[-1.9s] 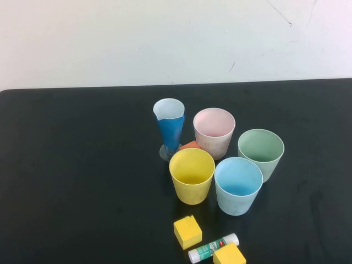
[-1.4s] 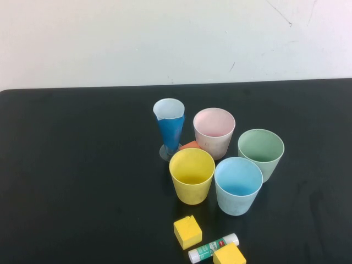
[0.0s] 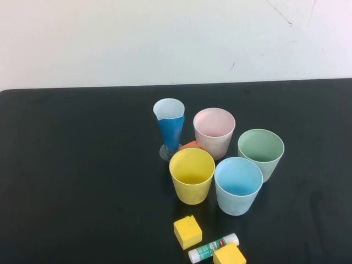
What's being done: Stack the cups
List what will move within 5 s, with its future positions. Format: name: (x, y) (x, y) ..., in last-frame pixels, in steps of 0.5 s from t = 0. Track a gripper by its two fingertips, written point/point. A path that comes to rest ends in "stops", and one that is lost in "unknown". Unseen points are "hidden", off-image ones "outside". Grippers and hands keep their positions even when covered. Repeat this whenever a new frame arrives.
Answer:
yellow cup: (192, 175) (192, 175) (192, 175) (192, 175) (192, 175) (192, 175) (192, 175) (192, 175) (187, 166) (181, 153) (209, 135)
robot's left gripper: outside outside outside outside outside (30, 135)/(30, 135) (117, 155)/(117, 155) (162, 153)/(188, 164) (183, 174)/(192, 178) (178, 152)/(179, 152) (203, 136)/(203, 136)

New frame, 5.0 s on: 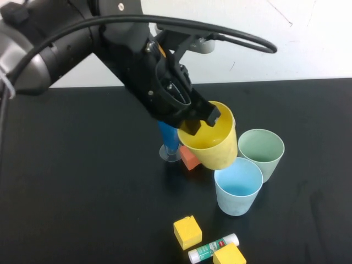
yellow cup: (209, 135) (236, 159) (238, 178) stops
green cup: (260, 156) (260, 156) (261, 156) (261, 156) (261, 156) (261, 156) (261, 156) (261, 154) (260, 127) (245, 59) (222, 101)
robot's left gripper: (203, 136)/(203, 136) (236, 156)/(237, 157) (212, 144)/(222, 150) (173, 162)/(174, 162) (89, 226)/(89, 227) (61, 256)/(61, 257) (60, 258)/(61, 259) outside outside (56, 263)/(56, 263) (52, 263)/(52, 263)
robot's right gripper: outside outside outside outside outside outside (298, 108)/(298, 108) (265, 147)/(279, 129) (264, 130)/(265, 129) (246, 49)/(247, 49) (226, 100)/(228, 99)

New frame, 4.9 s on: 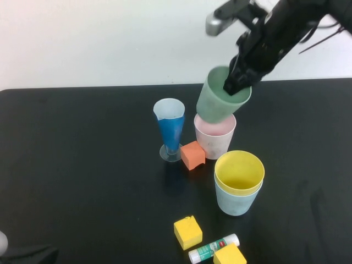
green cup: (223, 95) (217, 127) (231, 122) (286, 80) (299, 124) (260, 152) (243, 169) stops
pink cup: (215, 133) (216, 133) (228, 128) (280, 87) (291, 132) (254, 160) (241, 176) stops
robot's left gripper: (53, 261)/(53, 261) outside outside outside (55, 250)/(55, 250) (57, 252)/(58, 252) (56, 255)/(57, 255) (55, 228)/(55, 229) (57, 224)/(57, 224) stops
robot's right gripper: (228, 92)/(229, 91) (219, 114)/(232, 103) (228, 129)/(230, 128) (284, 25)/(288, 22) (279, 123)/(281, 120) (252, 149)/(255, 144) (258, 135)/(259, 132) outside outside outside outside

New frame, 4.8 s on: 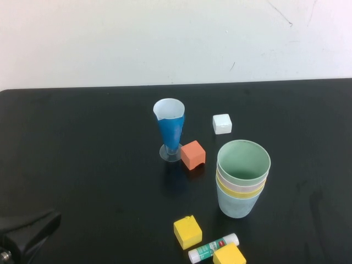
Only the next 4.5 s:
robot's left gripper: (57, 224)/(57, 224) (57, 224)/(57, 224) (57, 224)/(57, 224) (56, 224)/(57, 225) (56, 225)/(57, 225) (56, 225)/(57, 225) (56, 225)/(57, 225) (45, 244)/(45, 244) outside outside

